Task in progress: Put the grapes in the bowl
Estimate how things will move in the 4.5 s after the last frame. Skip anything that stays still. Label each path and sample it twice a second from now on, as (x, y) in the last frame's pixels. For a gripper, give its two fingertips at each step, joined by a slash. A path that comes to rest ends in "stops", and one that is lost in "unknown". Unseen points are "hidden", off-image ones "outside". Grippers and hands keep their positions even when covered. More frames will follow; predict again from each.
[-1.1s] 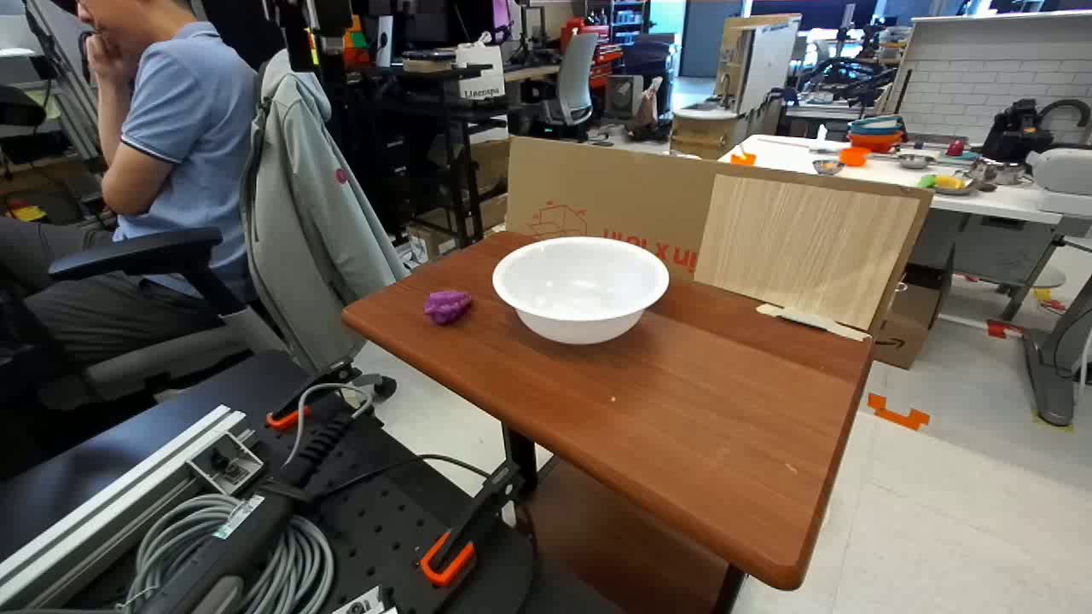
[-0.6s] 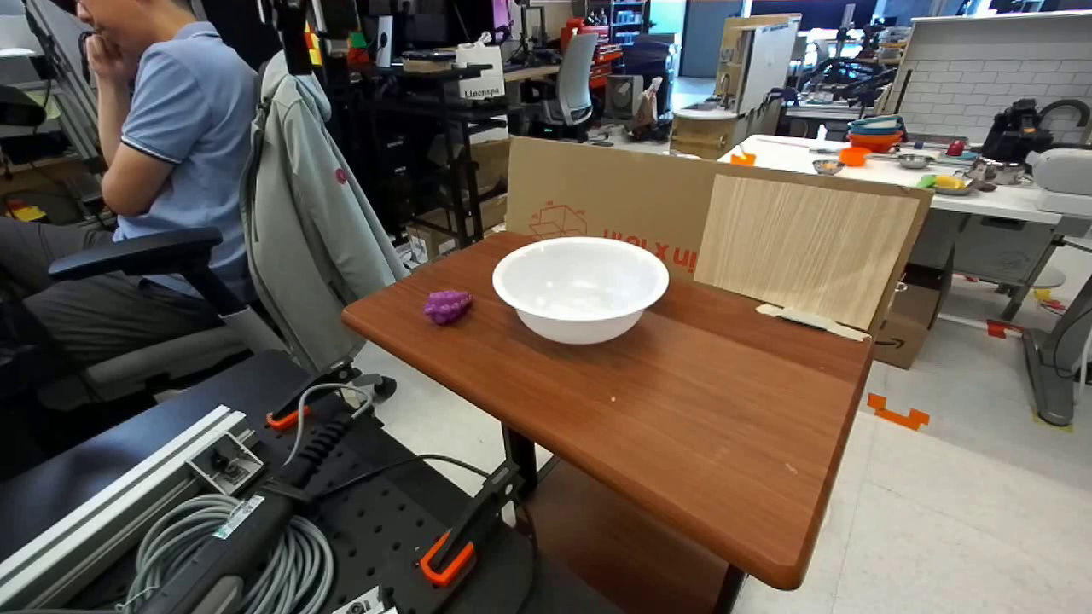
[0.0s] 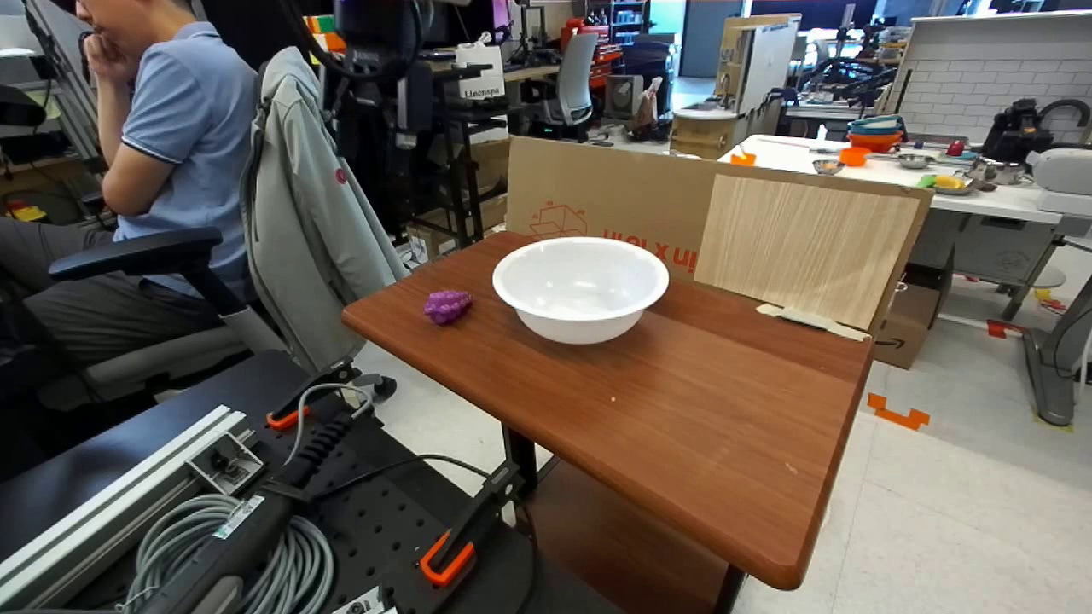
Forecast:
purple grape bunch: (447, 307) (447, 307) (449, 310) (451, 310) (452, 305) (455, 293) (471, 182) (496, 147) (530, 200) (565, 252)
gripper: (396, 169)/(348, 156) (462, 250)/(424, 243) (488, 306)/(462, 301) (480, 315)/(461, 309) (461, 324)/(457, 312) (461, 320)/(461, 312) (470, 215)/(470, 214) (508, 173)/(508, 172) (530, 257)/(530, 257) (560, 293)/(561, 293)

